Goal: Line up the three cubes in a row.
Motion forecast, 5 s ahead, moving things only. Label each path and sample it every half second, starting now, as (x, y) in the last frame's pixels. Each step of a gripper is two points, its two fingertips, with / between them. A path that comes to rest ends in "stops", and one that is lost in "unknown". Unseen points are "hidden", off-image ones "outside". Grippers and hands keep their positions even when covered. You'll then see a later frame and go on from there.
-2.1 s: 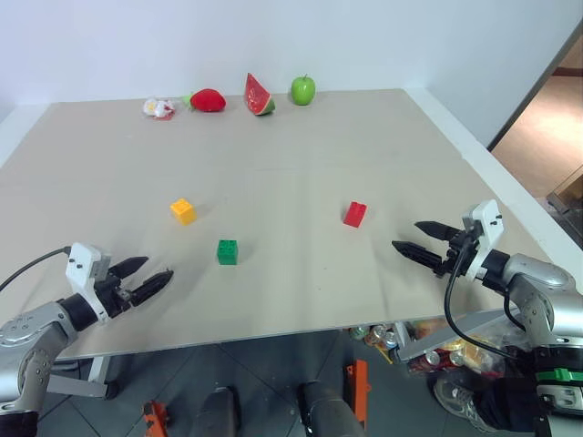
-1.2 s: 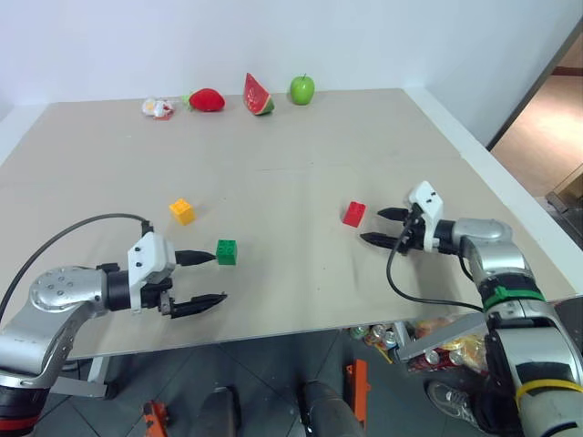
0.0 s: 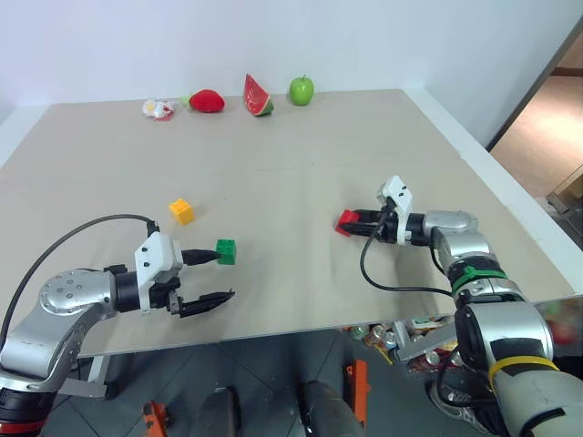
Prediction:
red cube: (347, 222) (357, 260) (346, 258) (333, 255) (323, 255) (319, 263) (326, 265) stops
green cube: (225, 252) (225, 252) (223, 252) (221, 253) (220, 253) (220, 253) (225, 253) (225, 253) (226, 251) (230, 250) (252, 252)
left gripper: (221, 255)/(234, 293) (216, 249)/(229, 286) (204, 252)/(218, 289) (188, 257)/(204, 293) (175, 262)/(192, 298) (169, 267)/(189, 301) (172, 261)/(190, 291) (209, 242)/(221, 271) (222, 239)/(232, 265) (228, 247)/(235, 262) (250, 247)/(256, 263)
right gripper: (349, 214)/(340, 226) (355, 248)/(352, 266) (344, 246)/(342, 265) (331, 243)/(330, 263) (319, 242)/(320, 264) (313, 250)/(319, 275) (361, 224)/(368, 266) (343, 215)/(344, 265) (332, 231)/(330, 279) (333, 227)/(331, 274) (358, 220)/(350, 262)

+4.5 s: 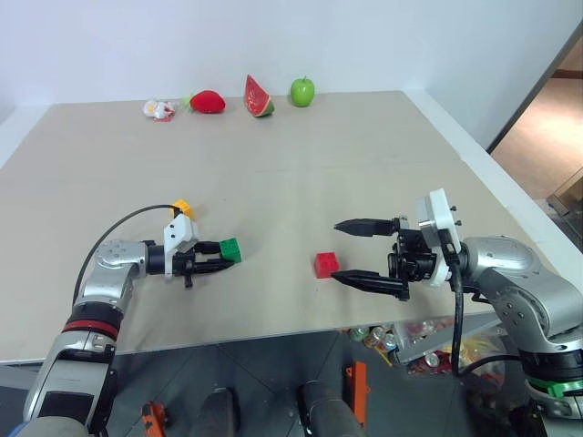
green cube: (230, 250) (252, 252) (274, 253) (281, 261) (278, 267) stops
yellow cube: (182, 212) (183, 212) (184, 211) (185, 211) (186, 211) (183, 211) (183, 210) (187, 209) (187, 209) (191, 214) (213, 246)
left gripper: (228, 247)/(235, 262) (250, 247)/(256, 263) (272, 247)/(278, 264) (278, 255)/(283, 272) (275, 259)/(280, 280) (239, 243)/(247, 275) (172, 229)/(191, 253) (154, 214)/(179, 230) (170, 200)/(193, 214) (186, 212)/(199, 220) (211, 241)/(218, 256)
right gripper: (333, 227)/(331, 274) (358, 220)/(350, 262) (384, 212)/(370, 250) (392, 207)/(377, 242) (388, 206)/(373, 241) (379, 194)/(362, 229) (346, 181)/(327, 216) (320, 190)/(303, 225) (324, 192)/(307, 227) (329, 191)/(312, 227) (342, 196)/(325, 231)

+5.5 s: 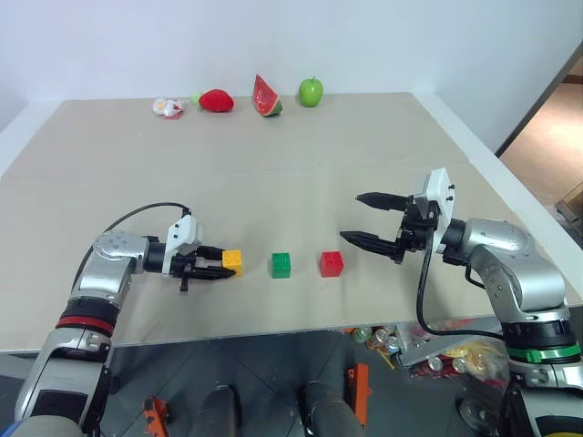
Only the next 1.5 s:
left gripper: (230, 254)/(236, 272) (225, 255)/(229, 285) (185, 265)/(189, 296) (147, 242)/(163, 258)
right gripper: (356, 198)/(340, 233) (362, 203)/(347, 238) (368, 223)/(359, 262) (378, 225)/(369, 264)

